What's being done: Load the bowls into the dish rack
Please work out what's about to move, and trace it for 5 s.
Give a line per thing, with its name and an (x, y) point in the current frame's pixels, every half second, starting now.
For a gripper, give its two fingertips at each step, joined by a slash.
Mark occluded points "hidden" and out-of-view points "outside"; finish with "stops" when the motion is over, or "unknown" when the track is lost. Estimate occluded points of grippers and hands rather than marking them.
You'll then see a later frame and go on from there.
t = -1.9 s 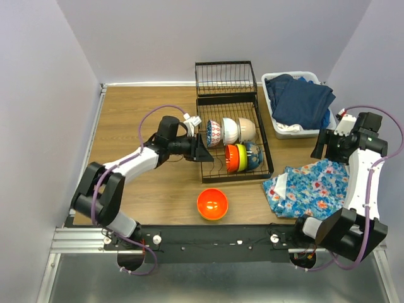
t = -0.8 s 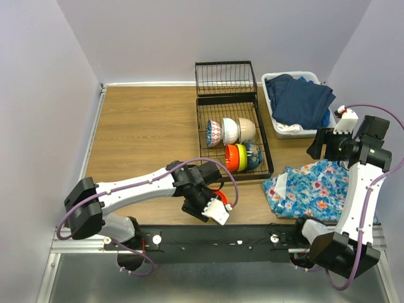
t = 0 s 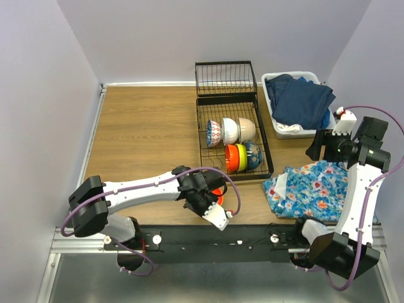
orange bowl: (208, 197) (213, 187) (215, 174) (217, 160) (219, 150) (220, 153) (221, 156) (226, 158) (229, 158) (224, 159) (223, 159)
robot's left gripper: (199, 210)/(199, 210) (203, 201)/(203, 201) (218, 142)/(218, 142) (221, 145)/(221, 145) (216, 144)/(216, 144) (216, 147)/(216, 147) (219, 149)/(219, 149) (225, 150)/(225, 150) (229, 151)/(229, 151) (220, 155)/(221, 152) (208, 152)/(211, 153)
robot's right gripper: (307, 151)/(325, 151) (307, 152)/(324, 152) (311, 142)/(329, 143) (317, 147)/(335, 149) (317, 152)/(336, 155) (318, 154)/(337, 157) (318, 156)/(337, 159) (316, 160)/(335, 163) (315, 161)/(334, 164) (315, 161)/(333, 164) (313, 156)/(331, 159)

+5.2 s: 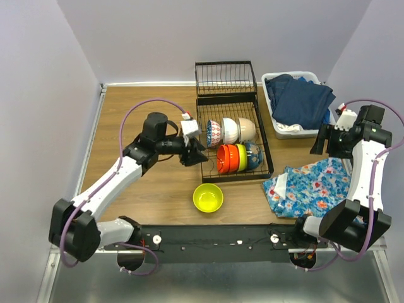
yellow-green bowl: (208, 198) (208, 198) (207, 197) (205, 190) (209, 158) (213, 138) (212, 145) (212, 152) (214, 156) (217, 158) (219, 158)
robot's left gripper: (206, 150)/(209, 159) (197, 197)/(191, 210) (202, 205)/(197, 214) (198, 210)/(198, 210) (202, 165)/(202, 165) (212, 139)/(212, 139) (211, 143)/(211, 143) (211, 146)/(211, 146) (212, 153)/(212, 153) (218, 154)/(218, 154) (221, 152)/(221, 152)
robot's right gripper: (311, 151)/(329, 154) (305, 150)/(321, 150) (305, 144)/(322, 144) (303, 144)/(319, 145) (301, 140)/(316, 140) (308, 137)/(325, 138) (308, 142)/(325, 143) (306, 148)/(323, 150) (304, 156)/(320, 158) stops

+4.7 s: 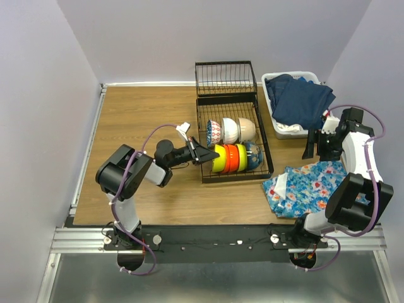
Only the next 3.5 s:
yellow-green bowl: (218, 158) (220, 158) (219, 160) (220, 158) (215, 159) (210, 160) stops
robot's left gripper: (219, 154)/(219, 154) (220, 151)/(220, 151) (218, 155)/(218, 155) (220, 153)/(220, 153) (215, 156)/(215, 156) (212, 158)/(213, 156) (197, 155)/(201, 154) (156, 128)/(173, 132)
robot's right gripper: (303, 158)/(319, 160) (302, 161)/(318, 164) (302, 162)/(318, 164) (301, 164)/(316, 166) (301, 164)/(316, 166) (300, 164)/(316, 166) (303, 156)/(319, 159) (317, 140)/(339, 146)

